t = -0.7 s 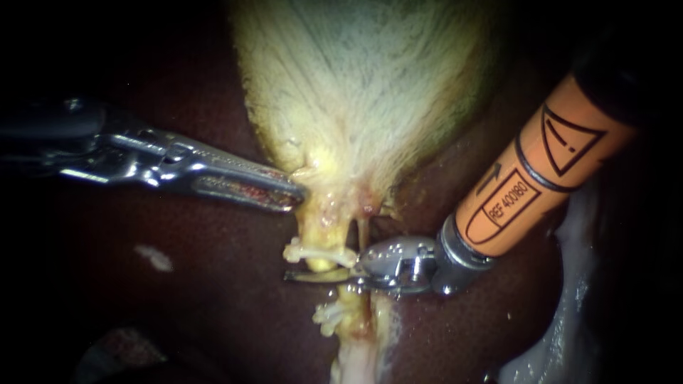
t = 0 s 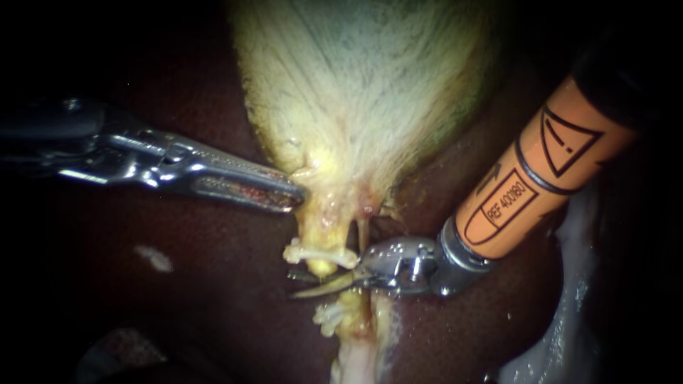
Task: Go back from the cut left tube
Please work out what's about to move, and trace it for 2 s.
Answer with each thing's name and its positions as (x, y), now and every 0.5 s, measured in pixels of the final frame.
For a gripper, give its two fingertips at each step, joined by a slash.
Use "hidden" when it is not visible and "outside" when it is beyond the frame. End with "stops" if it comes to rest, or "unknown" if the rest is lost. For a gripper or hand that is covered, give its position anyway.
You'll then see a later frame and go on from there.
left gripper: (306, 192)/(298, 208) (305, 192)/(297, 208) (305, 192)/(297, 208) (306, 192)/(298, 208) (328, 215)/(318, 230)
right gripper: (288, 274)/(291, 295) (316, 276)/(312, 316) (379, 252)/(383, 302) (431, 225)/(442, 282) (435, 218)/(447, 278)

